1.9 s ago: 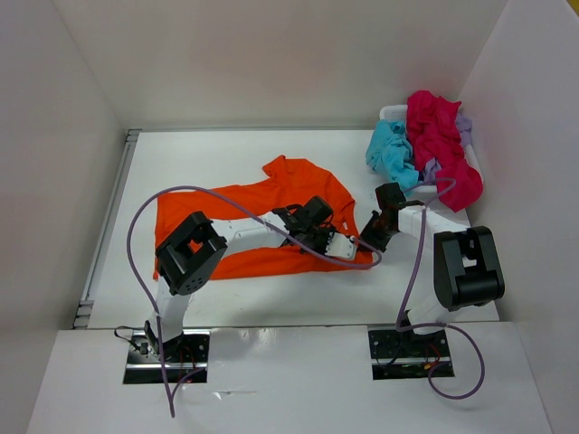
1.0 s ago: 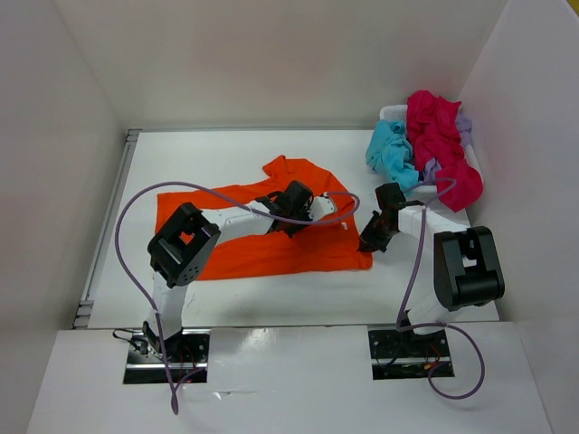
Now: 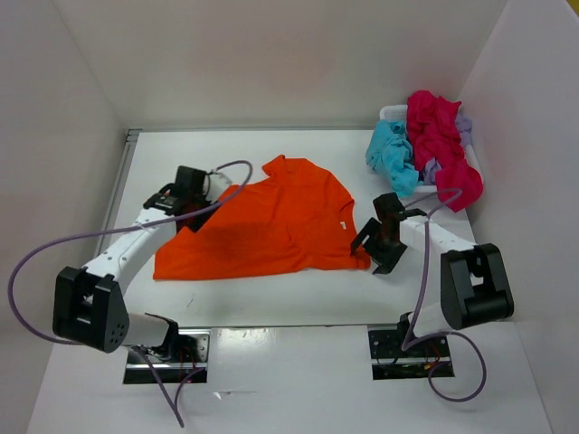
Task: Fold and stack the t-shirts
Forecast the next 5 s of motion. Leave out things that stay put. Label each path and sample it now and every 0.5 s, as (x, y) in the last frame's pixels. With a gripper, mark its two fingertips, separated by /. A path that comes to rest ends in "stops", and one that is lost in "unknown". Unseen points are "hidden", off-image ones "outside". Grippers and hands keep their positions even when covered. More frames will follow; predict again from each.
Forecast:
orange t-shirt: (266, 228) (265, 228) (264, 231) (261, 238) (258, 245) (257, 248) (257, 248) (257, 248) (257, 248) (256, 251) (252, 259)
robot's left gripper: (180, 207)/(195, 221) (135, 257)/(156, 267) (155, 268)/(170, 275) (152, 272)/(152, 272) (131, 282)/(143, 289) (111, 211)/(130, 217) (145, 207)/(163, 210) (150, 209)/(167, 210) (152, 208)/(160, 209) (154, 212)/(154, 212) (159, 246)/(159, 246)
robot's right gripper: (353, 254)/(373, 271) (359, 263)/(359, 263) (363, 261)/(363, 261) (351, 274)/(351, 274) (340, 280)/(362, 300) (299, 183)/(318, 189) (298, 182)/(315, 183) (296, 187)/(313, 187) (304, 188)/(304, 188) (316, 208)/(316, 208) (312, 254)/(316, 254)

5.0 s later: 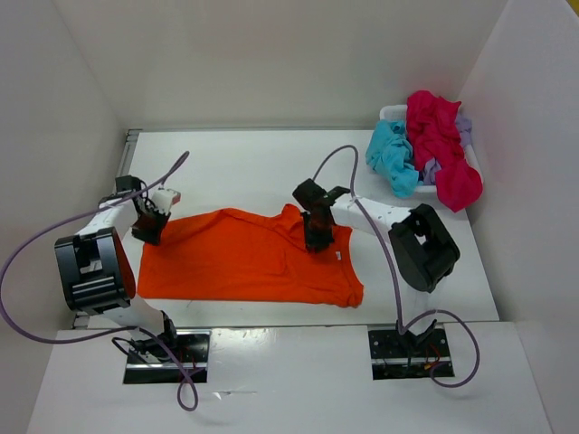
robot's left gripper: (159, 243)/(159, 243) (159, 249)/(159, 249) (158, 248)/(158, 248) (152, 209)/(152, 209) (158, 204)/(158, 204) (145, 225)/(145, 225) (146, 231)/(146, 231) (146, 236)/(146, 236) stops
robot's right gripper: (311, 251)/(315, 251) (303, 210)/(315, 212) (297, 211)/(307, 212) (300, 191)/(300, 191) (301, 173)/(301, 173) (304, 233)/(304, 233) (303, 252)/(303, 252) (308, 240)/(315, 241) (312, 236)/(320, 238) (315, 234)/(315, 234) (332, 261)/(332, 261)

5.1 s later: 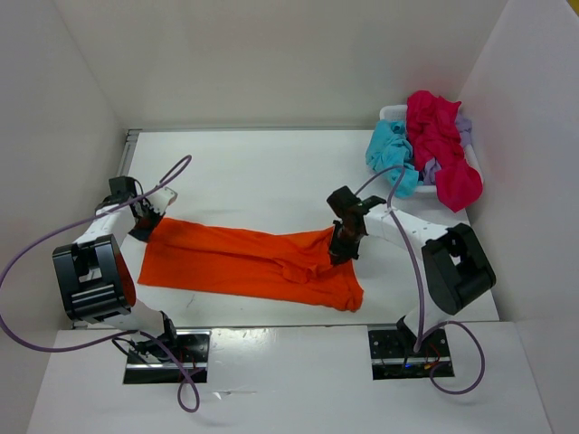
robot's left gripper: (147, 236)/(147, 236) (143, 215)/(143, 215) (151, 212)/(151, 212) (152, 216)/(152, 216) (152, 218)/(152, 218) (152, 186)/(152, 186) (152, 206)/(152, 206) (148, 203)/(148, 203) (148, 221)/(148, 221) (135, 211)/(150, 221) (134, 209)/(146, 216)
robot's right gripper: (332, 265)/(332, 265) (322, 245)/(322, 245) (320, 251)/(334, 256) (305, 257)/(324, 264) (310, 256)/(310, 256) (313, 193)/(313, 193) (319, 237)/(319, 237) (319, 249)/(319, 249) (320, 274)/(320, 274) (317, 272)/(317, 272) (311, 260)/(311, 260)

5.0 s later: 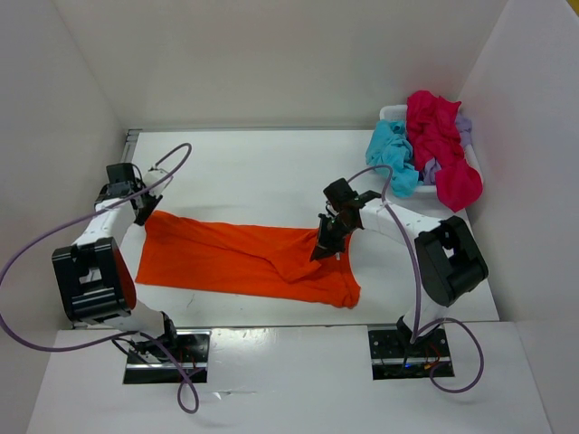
robot's left gripper: (133, 211)/(143, 217) (147, 205)/(160, 211) (153, 215)/(161, 218) (147, 221)/(153, 224) (145, 231)/(149, 233) (139, 236)/(149, 241) (189, 173)/(203, 192) (294, 241)/(289, 261) (298, 250)/(294, 262) (290, 260)/(287, 268) (292, 259)/(290, 264)
robot's right gripper: (311, 260)/(311, 260) (311, 260)/(311, 260) (312, 262)/(312, 262) (311, 262)/(311, 262) (311, 262)/(311, 262) (311, 262)/(311, 262) (312, 256)/(312, 256) (312, 239)/(312, 239) (311, 227)/(311, 227) stops

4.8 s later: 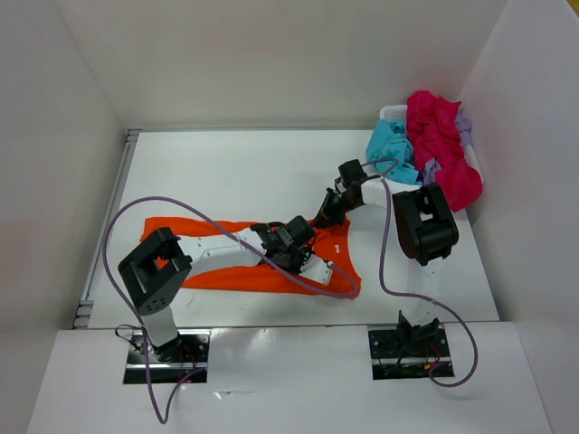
robot's left gripper: (292, 257)/(289, 264) (289, 261)/(289, 261) (284, 255)/(284, 255) (277, 254)/(277, 254) (276, 261)/(276, 261) (275, 266)/(274, 268) (254, 240)/(253, 254) (174, 209)/(186, 221) (142, 213)/(158, 221) (140, 224)/(156, 230) (140, 224)/(156, 230)
robot's right gripper: (310, 227)/(310, 227) (310, 228)/(310, 228) (314, 232)/(314, 232) (318, 244)/(318, 244) (323, 270)/(323, 270) (324, 281)/(329, 283) (320, 245)/(327, 248) (333, 227)/(342, 232) (332, 227)/(340, 231) (333, 224)/(337, 226) (333, 224)/(336, 226)

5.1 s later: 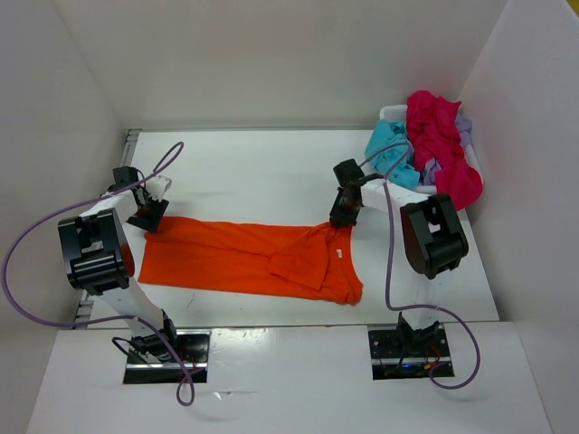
orange t-shirt: (252, 259) (252, 259) (252, 259) (252, 259) (252, 259) (252, 259) (252, 259) (252, 259) (252, 259) (249, 256) (241, 227)
robot's left gripper: (140, 224)/(156, 230) (141, 224)/(156, 230) (141, 224)/(156, 230) (141, 224)/(156, 230) (141, 224)/(156, 230) (142, 224)/(156, 229) (142, 224)/(156, 229) (141, 224)/(156, 230) (139, 208)/(156, 214) (148, 219)/(164, 225) (131, 238)/(149, 242)
robot's right gripper: (333, 226)/(334, 227) (329, 226)/(329, 226) (330, 224)/(330, 224) (340, 224)/(347, 228) (321, 250)/(332, 254) (325, 257)/(328, 258) (332, 262)/(332, 262) (334, 270)/(342, 274) (334, 230)/(350, 237) (337, 229)/(337, 229) (299, 164)/(321, 168)

